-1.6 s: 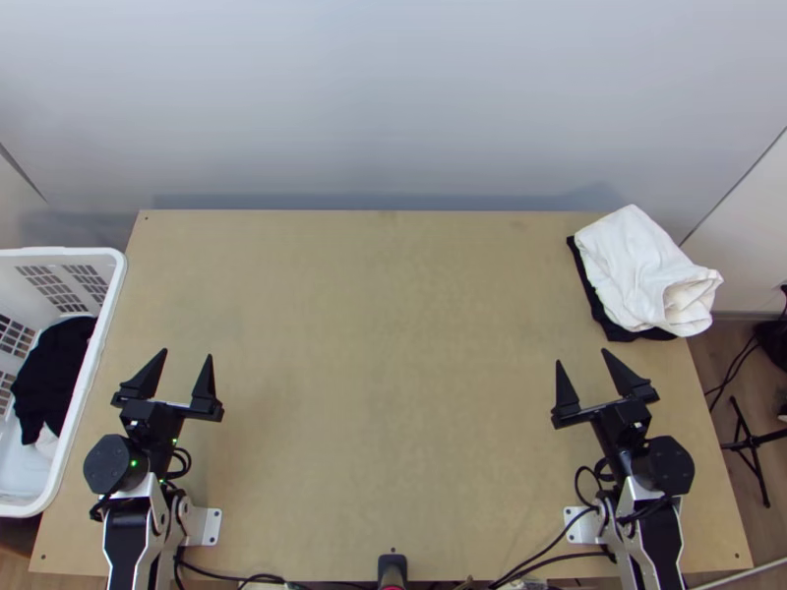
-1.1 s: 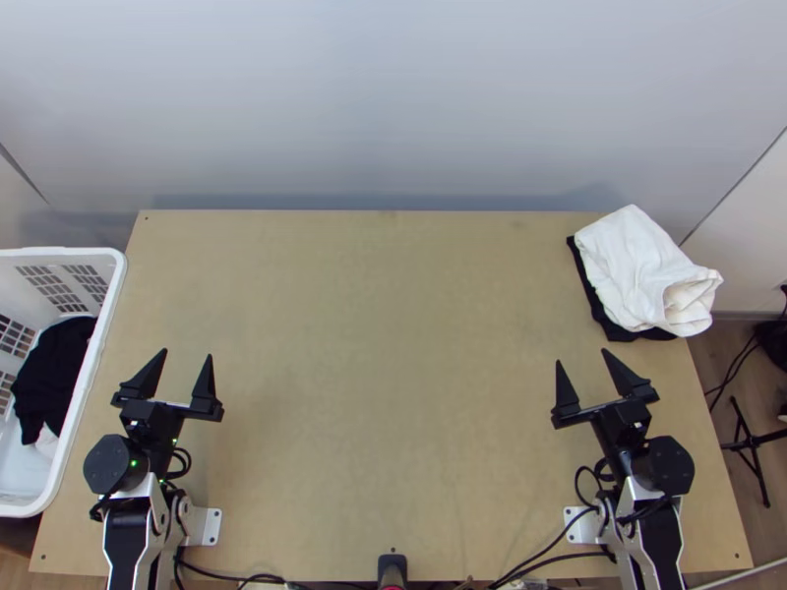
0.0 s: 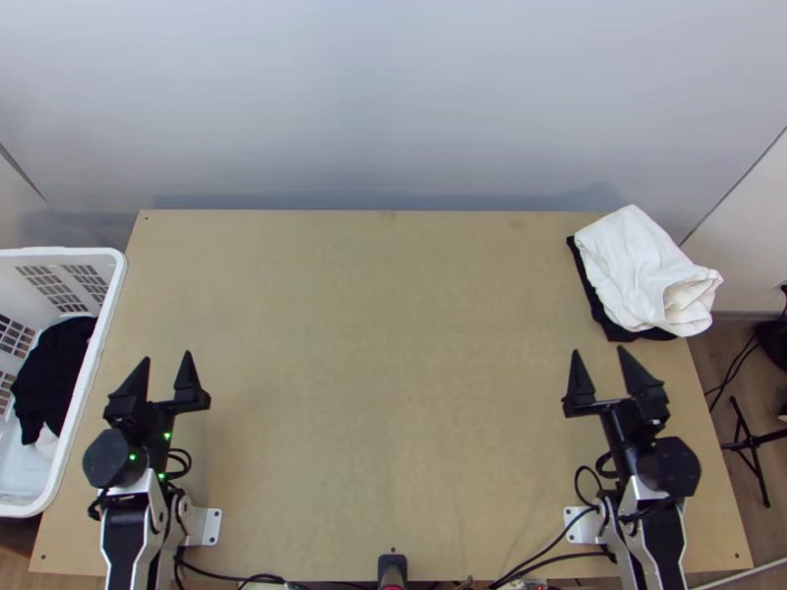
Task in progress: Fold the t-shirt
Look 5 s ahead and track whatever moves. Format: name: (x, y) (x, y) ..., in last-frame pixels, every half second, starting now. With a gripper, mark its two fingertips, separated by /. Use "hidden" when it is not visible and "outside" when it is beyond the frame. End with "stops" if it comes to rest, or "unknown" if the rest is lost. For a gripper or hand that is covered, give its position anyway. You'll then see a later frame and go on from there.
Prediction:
robot's left gripper: (149, 356)/(192, 351) (120, 323)/(169, 316) (113, 262)/(164, 255) (118, 237)/(164, 226) (37, 273)/(80, 253) (4, 306)/(42, 286) (32, 322)/(65, 304) (61, 330)/(93, 314) (62, 335)/(94, 322) (66, 332)/(75, 329) (42, 324)/(42, 324)
robot's right gripper: (573, 349)/(620, 346) (595, 282)/(648, 282) (584, 205)/(636, 208) (547, 201)/(595, 202) (502, 204)/(549, 199) (478, 220)/(524, 212) (472, 240)/(516, 229) (475, 250)/(519, 239) stops

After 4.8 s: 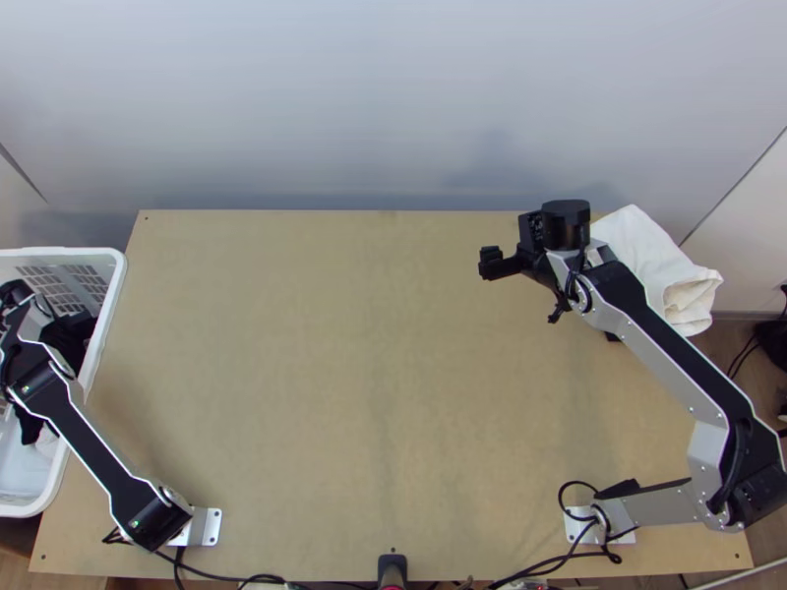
black printed t-shirt: (52, 374) (45, 361) (39, 349) (38, 334) (52, 284) (162, 260) (312, 267) (415, 282) (436, 297) (403, 297) (384, 297)
robot's left gripper: (56, 331)/(63, 328) (19, 311)/(19, 311) outside outside outside (41, 40)/(41, 40) (331, 83)/(331, 83) (525, 129)/(525, 129) (432, 107)/(432, 107) (250, 123)/(302, 131) (152, 211)/(210, 221)
robot's right gripper: (481, 247)/(525, 236) (481, 249)/(525, 238) (481, 248)/(525, 237) (484, 250)/(528, 239) (491, 267)/(535, 258) (504, 284)/(547, 280) (524, 301)/(566, 303) (539, 324)/(580, 329) (542, 329)/(583, 335) (531, 328)/(573, 333) (482, 357)/(521, 349)

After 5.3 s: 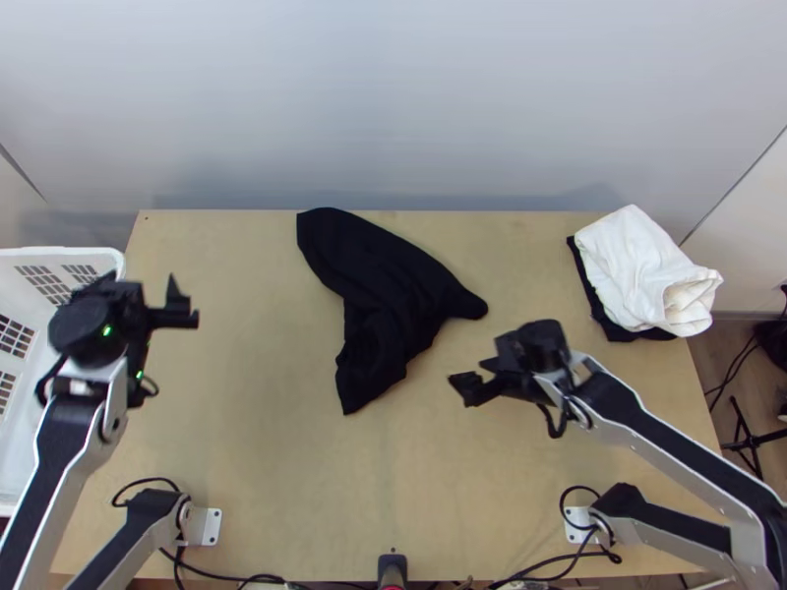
black printed t-shirt: (384, 297) (384, 297) (385, 297) (386, 298) (383, 297) (376, 291) (380, 294) (395, 305) (402, 307) (407, 307) (410, 307)
robot's left gripper: (118, 270)/(176, 275) (129, 333)/(182, 332) (133, 357)/(186, 357) (135, 357)/(187, 357) (180, 349)/(227, 361) (252, 330)/(292, 356) (288, 271)/(326, 293) (328, 246)/(365, 268) (283, 236)/(320, 260) (327, 276)/(358, 313) (356, 265)/(388, 299)
robot's right gripper: (445, 377)/(480, 362) (404, 383)/(436, 365) (383, 375)/(407, 360) (408, 363)/(408, 363) (385, 299)/(386, 299) (361, 176)/(362, 176) (376, 173)/(377, 173) (408, 185)/(409, 185) (425, 189)/(425, 188) (439, 186)/(439, 185) (447, 186)/(447, 186)

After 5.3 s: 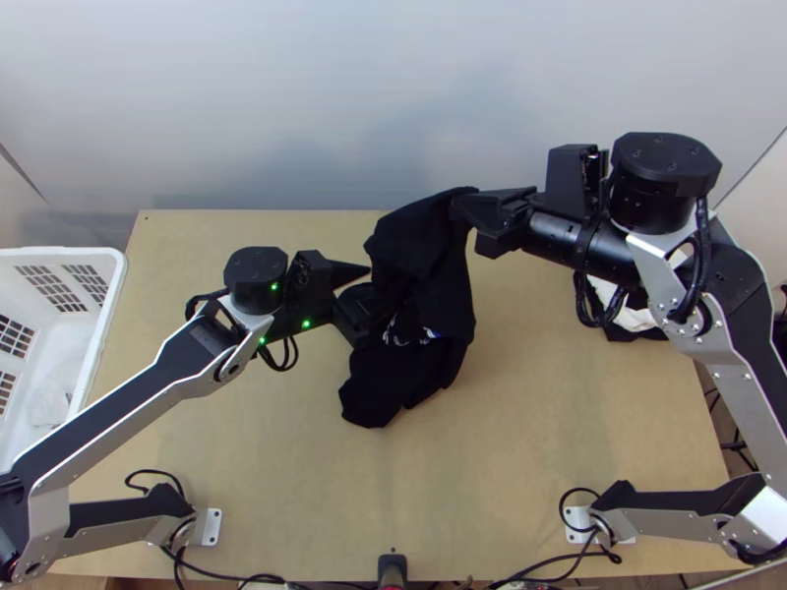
black printed t-shirt: (412, 307) (412, 305) (399, 281) (363, 214) (380, 204) (406, 228) (436, 273) (466, 318) (457, 327) stops
robot's left gripper: (371, 268)/(401, 299) (392, 279)/(392, 279) (335, 209)/(335, 209) (205, 30)/(205, 30) outside (335, 78)/(355, 79) (336, 148)/(380, 160) (322, 250)/(362, 276) (371, 356)/(390, 403) (463, 379)/(466, 426) (496, 380)/(492, 421)
robot's right gripper: (449, 191)/(450, 191) (454, 192)/(455, 191) (466, 186)/(467, 186) (511, 130)/(511, 130) (563, 84)/(563, 84) (604, 122)/(604, 122) (569, 166)/(570, 166) (538, 194)/(539, 194) (522, 249)/(523, 249) (526, 272)/(527, 272) (531, 271)/(532, 272)

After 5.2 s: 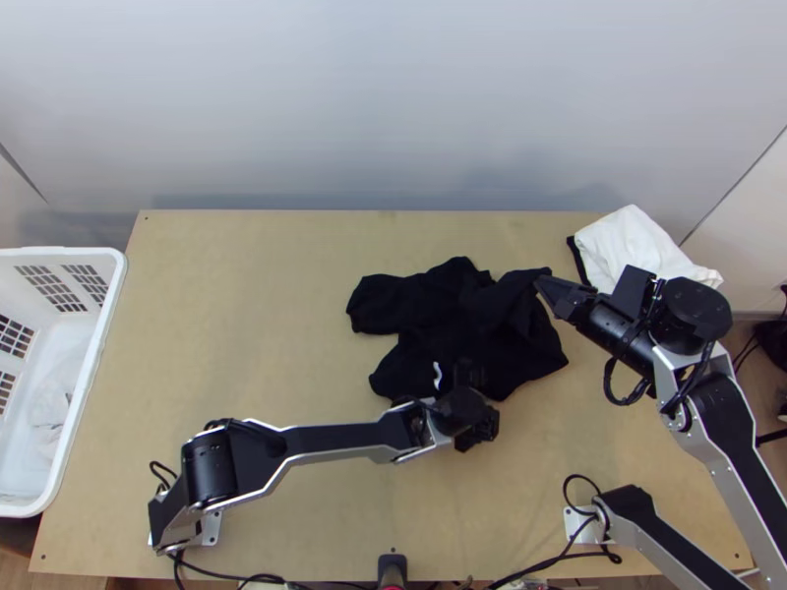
black printed t-shirt: (456, 329) (457, 328) (430, 294) (396, 269) (393, 281) (418, 302) (415, 307) stops
robot's left gripper: (497, 371)/(494, 410) (475, 370)/(474, 374) (471, 290)/(471, 290) (213, 140)/(219, 143) (179, 232)/(229, 256) (228, 285)/(269, 318) (334, 378)/(354, 424) (397, 400)/(400, 445) (412, 392)/(408, 426) (408, 382)/(402, 414) (416, 396)/(416, 396)
robot's right gripper: (532, 270)/(533, 270) (533, 267)/(533, 267) (560, 242)/(561, 242) (582, 191)/(583, 191) (569, 163)/(569, 163) (553, 172)/(553, 172) (544, 189)/(545, 189) (553, 197)/(554, 198) (568, 201)/(568, 201) stops

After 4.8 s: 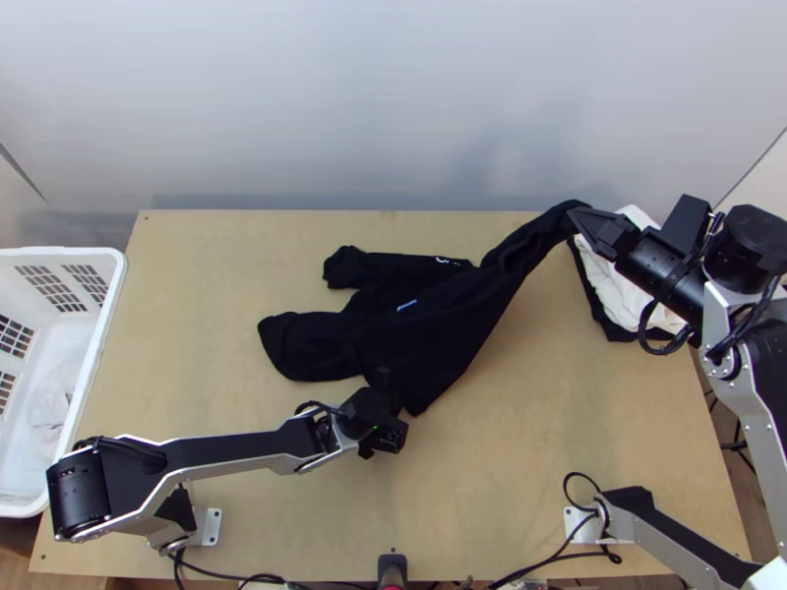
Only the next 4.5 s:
black printed t-shirt: (417, 311) (417, 311) (417, 311) (417, 311) (418, 311) (421, 311) (421, 305) (427, 282) (425, 247) (416, 207)
robot's left gripper: (407, 396)/(406, 403) (417, 389)/(417, 389) (403, 380)/(400, 403) (409, 382)/(404, 403) (404, 389)/(398, 410) (405, 412)/(404, 412) (409, 388)/(409, 388) (350, 273)/(350, 273) (191, 119)/(191, 119) (17, 65)/(17, 65)
robot's right gripper: (569, 202)/(569, 202) (571, 197)/(572, 197) (570, 198)/(570, 198) (574, 200)/(574, 200) (574, 194)/(574, 195) (580, 193)/(581, 193) (587, 192)/(588, 192) (627, 160)/(627, 161) (670, 93)/(670, 93) outside

